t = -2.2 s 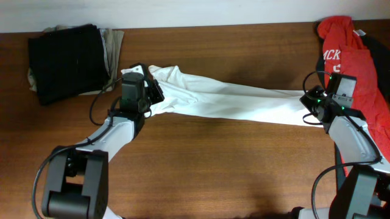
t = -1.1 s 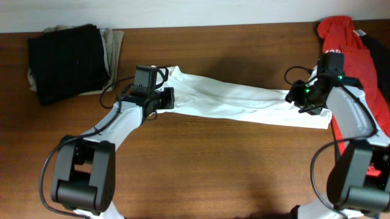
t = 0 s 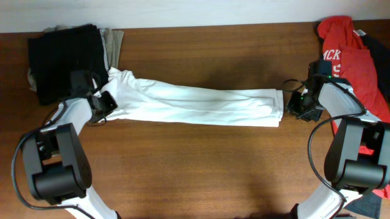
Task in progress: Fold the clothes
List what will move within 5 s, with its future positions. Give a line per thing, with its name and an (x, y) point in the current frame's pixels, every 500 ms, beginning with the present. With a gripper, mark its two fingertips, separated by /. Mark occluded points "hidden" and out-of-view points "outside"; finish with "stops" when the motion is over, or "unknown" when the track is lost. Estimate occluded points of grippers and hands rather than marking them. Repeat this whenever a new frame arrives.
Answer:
white T-shirt: (185, 104) (185, 104) (185, 104) (191, 105) (202, 106) (202, 106) (202, 106) (203, 105) (200, 105) (196, 105) (196, 105)
robot's left gripper: (109, 108)/(109, 108) (91, 118)/(114, 102) stops
robot's right gripper: (292, 113)/(297, 116) (271, 101)/(294, 109) (259, 109)/(275, 114) (286, 103)/(288, 104) (287, 101)/(313, 109) (278, 108)/(301, 117) (297, 112)/(297, 112) (267, 96)/(267, 96) (238, 102)/(242, 103) (252, 94)/(258, 96) (223, 117)/(224, 117)

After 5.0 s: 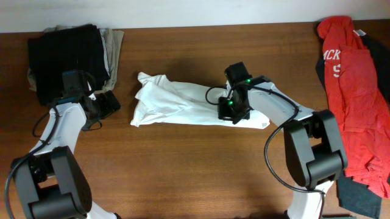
white T-shirt: (196, 105) (196, 105) (196, 105) (196, 105) (208, 106) (211, 106) (206, 105) (203, 105) stops
robot's right gripper: (223, 117)/(224, 117) (262, 103)/(262, 104) (267, 120)/(273, 122) (259, 97)/(281, 106) (256, 112)/(256, 112) (258, 90)/(258, 90) (195, 105)/(220, 102) (216, 106)/(218, 106) (214, 78)/(227, 80) (205, 92)/(208, 92) (222, 72)/(242, 74)

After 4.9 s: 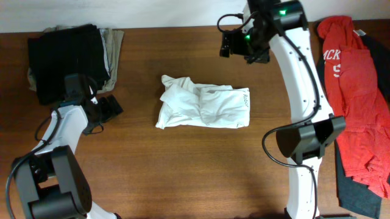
white T-shirt: (202, 105) (202, 105) (202, 105) (202, 105) (202, 105) (202, 105) (203, 106) (195, 103) (168, 95) (204, 101) (223, 113)
robot's left gripper: (94, 124)/(117, 109) (95, 126)/(118, 110) (106, 121)/(126, 106) (106, 121)/(127, 106) (120, 111)/(139, 100) (152, 89)/(172, 88) (165, 98)/(183, 95) (160, 101)/(160, 101) (153, 82)/(153, 82) (198, 91)/(198, 91) (218, 104)/(222, 105)
robot's right gripper: (220, 56)/(246, 60) (216, 124)/(219, 124) (212, 87)/(219, 88) (199, 95)/(206, 95) (232, 51)/(257, 58) (279, 54)/(303, 67) stops

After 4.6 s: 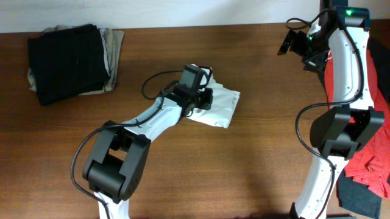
white T-shirt: (211, 102) (225, 115) (229, 135) (232, 144) (232, 144) (231, 158) (230, 165) (230, 165) (230, 165) (228, 161) (194, 132)
robot's left gripper: (206, 93)/(207, 94) (223, 108)/(227, 110) (227, 131)/(235, 135) (210, 110)/(223, 115) (218, 134)/(225, 138) (225, 171)/(229, 174) (225, 155)/(244, 176) (211, 139)/(232, 158) (219, 153)/(236, 173) (224, 154)/(224, 154) (173, 110)/(173, 110)

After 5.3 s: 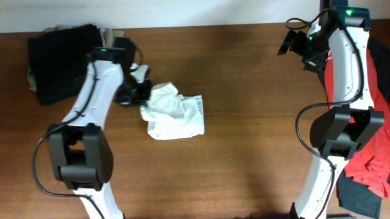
white T-shirt: (173, 114) (161, 116) (161, 116) (161, 117) (158, 117) (145, 122) stops
robot's left gripper: (148, 105)/(148, 105) (91, 118)/(98, 116) (117, 112)/(135, 106) (122, 114)/(134, 109) (114, 127)/(114, 127) (82, 139)/(96, 133) (75, 128)/(92, 119) (126, 106)/(152, 104) (154, 107)/(177, 114) (153, 112)/(167, 117) (148, 119)/(148, 119)

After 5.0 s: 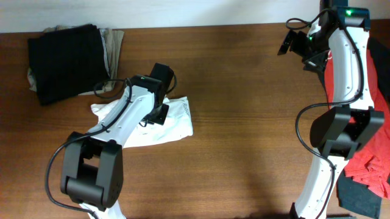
white T-shirt: (144, 123) (138, 125) (132, 126) (132, 127) (125, 129) (118, 131) (112, 132) (108, 133) (132, 125) (174, 111) (187, 108)
robot's left gripper: (148, 119)/(148, 119) (102, 128)/(102, 128) (67, 122)/(99, 112) (130, 133)/(134, 132) (100, 147)/(103, 145) (82, 154)/(97, 143) (72, 163)/(93, 142) (72, 163)/(93, 142) (80, 159)/(100, 137) (113, 120)/(137, 108) (111, 120)/(135, 109)
robot's right gripper: (278, 54)/(303, 68) (278, 54)/(303, 68) (278, 54)/(303, 68) (278, 57)/(303, 71) (233, 70)/(256, 76) (134, 126)/(162, 114) (145, 129)/(163, 123) (147, 137)/(160, 132) (169, 130)/(169, 130) (226, 113)/(226, 113) (220, 101)/(245, 103)

